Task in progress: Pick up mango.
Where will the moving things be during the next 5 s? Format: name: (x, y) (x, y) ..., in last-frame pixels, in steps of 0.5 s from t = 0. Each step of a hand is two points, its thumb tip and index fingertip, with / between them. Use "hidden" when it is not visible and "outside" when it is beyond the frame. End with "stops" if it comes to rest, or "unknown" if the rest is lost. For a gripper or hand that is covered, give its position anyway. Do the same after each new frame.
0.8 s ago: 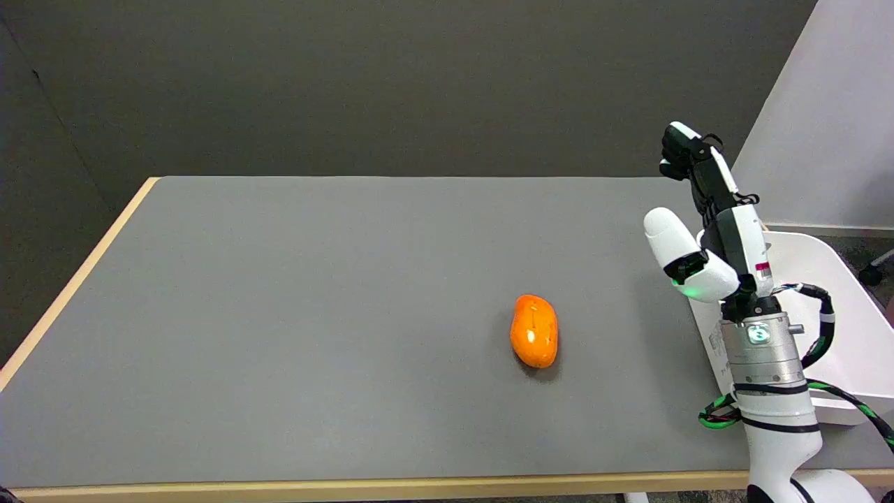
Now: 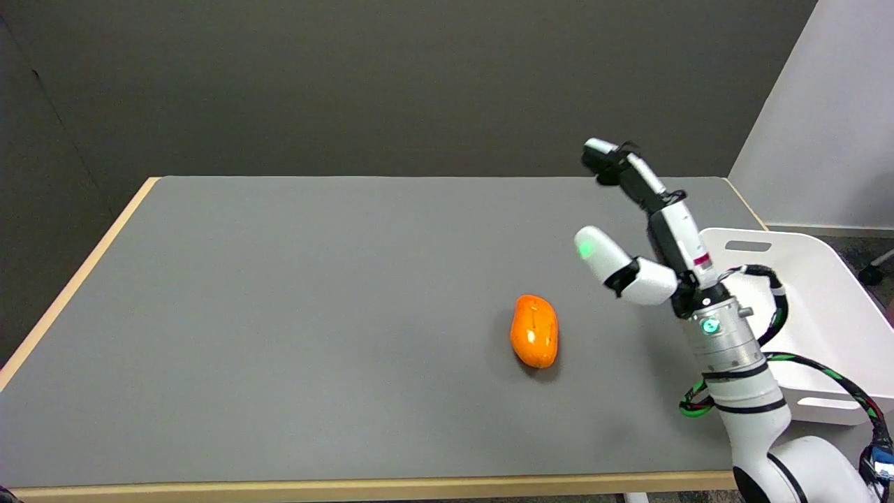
five-fingered robot hand: (583, 232)/(587, 142) (546, 295)/(549, 208) (517, 343)/(517, 259) (519, 334)/(510, 247) (521, 325)/(504, 235) (532, 317)/(502, 224) (586, 325)/(535, 233) (611, 349)/(542, 263) (598, 349)/(528, 270) (577, 342)/(510, 271) (560, 339)/(495, 274)

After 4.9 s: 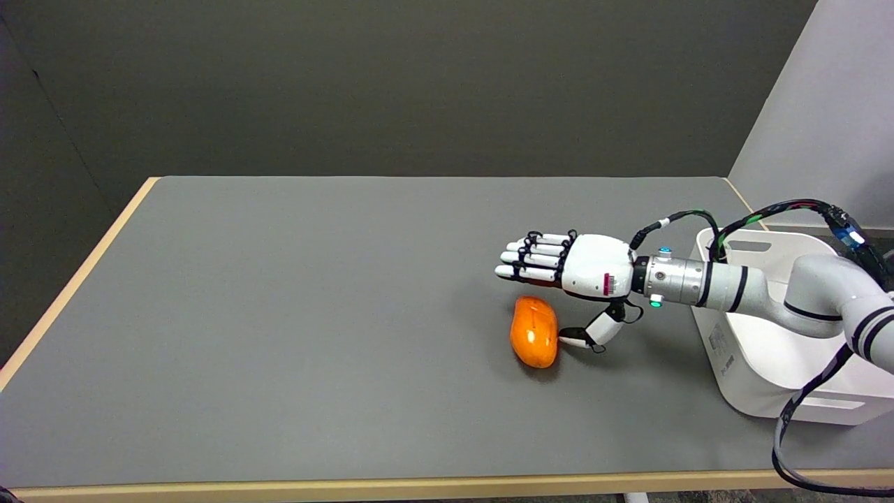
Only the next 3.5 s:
orange mango: (534, 331) (534, 331) (534, 331) (535, 331) (539, 332) (544, 332) (548, 325) (553, 307)
five-fingered robot hand: (560, 337)/(496, 271) (561, 349)/(494, 286) (562, 360)/(492, 300) (561, 368)/(494, 310) (557, 369)/(502, 313) (553, 370)/(510, 317) (551, 364)/(517, 311) (552, 348)/(520, 291)

